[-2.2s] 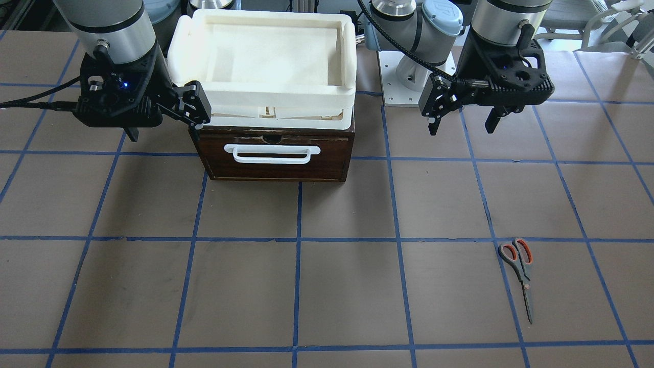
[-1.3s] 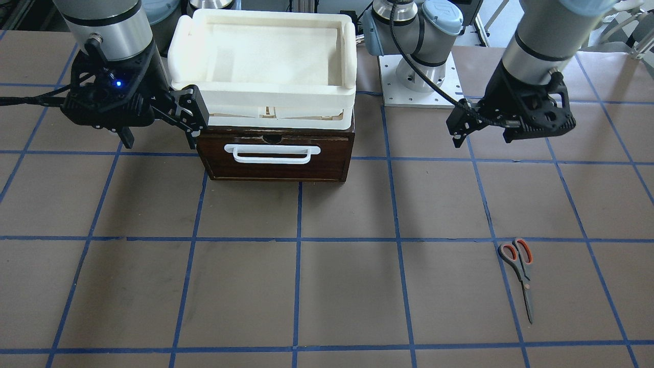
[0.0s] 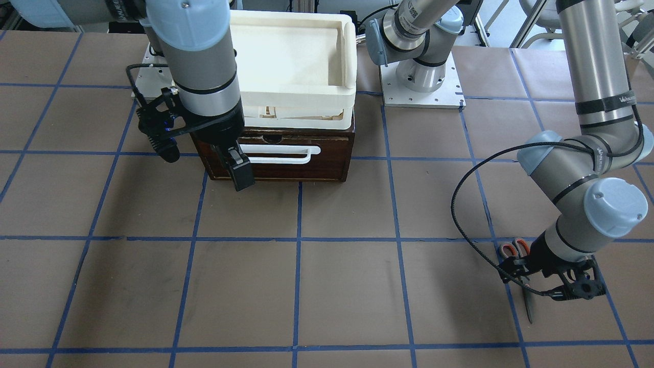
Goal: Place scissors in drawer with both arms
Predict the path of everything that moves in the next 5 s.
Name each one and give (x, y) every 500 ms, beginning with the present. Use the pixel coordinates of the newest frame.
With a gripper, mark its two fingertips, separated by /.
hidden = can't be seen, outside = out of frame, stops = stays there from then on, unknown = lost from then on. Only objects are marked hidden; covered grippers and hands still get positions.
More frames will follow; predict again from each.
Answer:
orange-handled scissors: (520, 273) (520, 273) (520, 273) (520, 273) (521, 273) (524, 272) (525, 266) (519, 229) (512, 191) (494, 163) (457, 152)
robot's left gripper: (541, 272)/(504, 278) (542, 285)/(506, 288) (533, 277)/(499, 279) (538, 275)/(505, 276) (530, 277)/(513, 278) (528, 277)/(516, 278) (533, 276)/(521, 276) (548, 248)/(535, 249) (542, 194)/(526, 194) (486, 163)/(470, 163) (443, 152)/(426, 152)
robot's right gripper: (240, 187)/(219, 151) (269, 193)/(257, 155) (275, 196)/(265, 157) (279, 195)/(271, 157) (278, 191)/(270, 153) (278, 192)/(271, 154) (278, 193)/(271, 156) (278, 194)/(271, 156) (277, 194)/(270, 157) (278, 197)/(270, 160) (283, 209)/(271, 173)

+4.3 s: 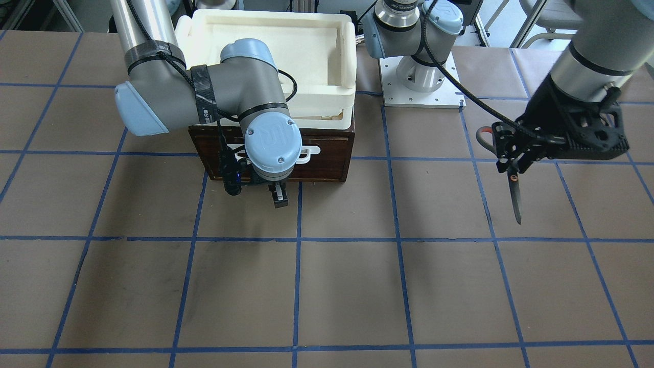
orange-handled scissors: (508, 167) (470, 156) (434, 146) stops
wooden drawer with white handle: (274, 149) (273, 151) (273, 153) (272, 156) (272, 159) (271, 164) (270, 170) (269, 174) (268, 178) (267, 181) (267, 183)
robot's left gripper: (515, 171)/(498, 171) (449, 155)/(432, 155) (441, 149)/(425, 149) stops
robot's right gripper: (277, 194)/(270, 157) (281, 205)/(270, 169) (283, 214)/(270, 179) (284, 224)/(270, 189) (286, 235)/(271, 199) (284, 245)/(268, 208) (281, 251)/(264, 214) (280, 261)/(263, 224) (282, 266)/(263, 229) (284, 271)/(265, 234) (283, 273)/(263, 235)

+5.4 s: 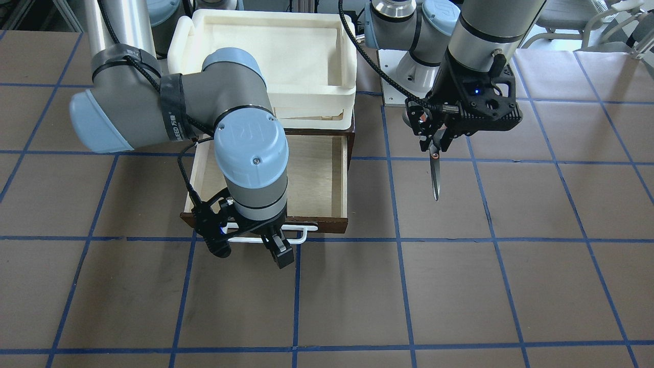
orange-handled scissors: (433, 146) (433, 147) (427, 147) (411, 146) (403, 145) (392, 151) (333, 156) (306, 162) (288, 168) (277, 171) (274, 175)
robot's left gripper: (440, 149)/(423, 149) (440, 150)/(423, 150) (429, 150)/(413, 145) (412, 153)/(400, 142) (395, 153)/(389, 141) (378, 165)/(375, 152) (323, 165)/(323, 151) (286, 170)/(287, 157) (274, 176)/(275, 163) (267, 178)/(269, 165) (263, 180)/(265, 165)
robot's right gripper: (278, 257)/(257, 218) (249, 228)/(216, 194) (198, 205)/(147, 183) (176, 175)/(117, 164) (187, 161)/(128, 160) (184, 162)/(127, 162) (182, 156)/(125, 157) (179, 153)/(121, 154) (160, 153)/(101, 154) stops

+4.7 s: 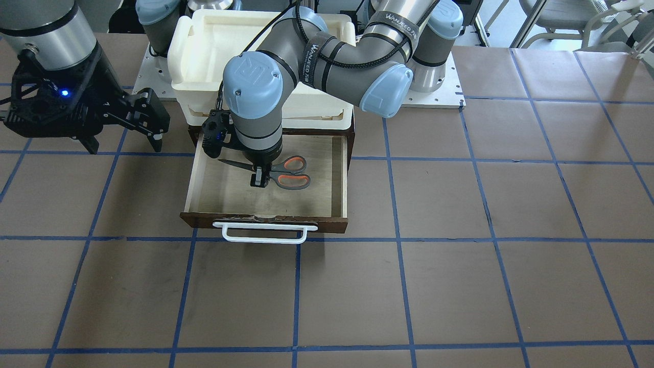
robot's left gripper: (265, 178)/(266, 166) (262, 185)/(265, 159) (264, 185)/(266, 147) (297, 155)/(286, 115) (354, 119)/(315, 87) (442, 123)/(385, 112) (482, 128)/(429, 130) (473, 127)/(423, 132) stops
robot's right gripper: (159, 149)/(100, 150) (159, 149)/(101, 151) (160, 149)/(102, 151) (162, 146)/(103, 148) (173, 145)/(116, 143) (176, 144)/(118, 142) (175, 145)/(118, 143) (175, 145)/(117, 143) (175, 145)/(117, 143) (176, 140)/(117, 138) (177, 139)/(119, 137)

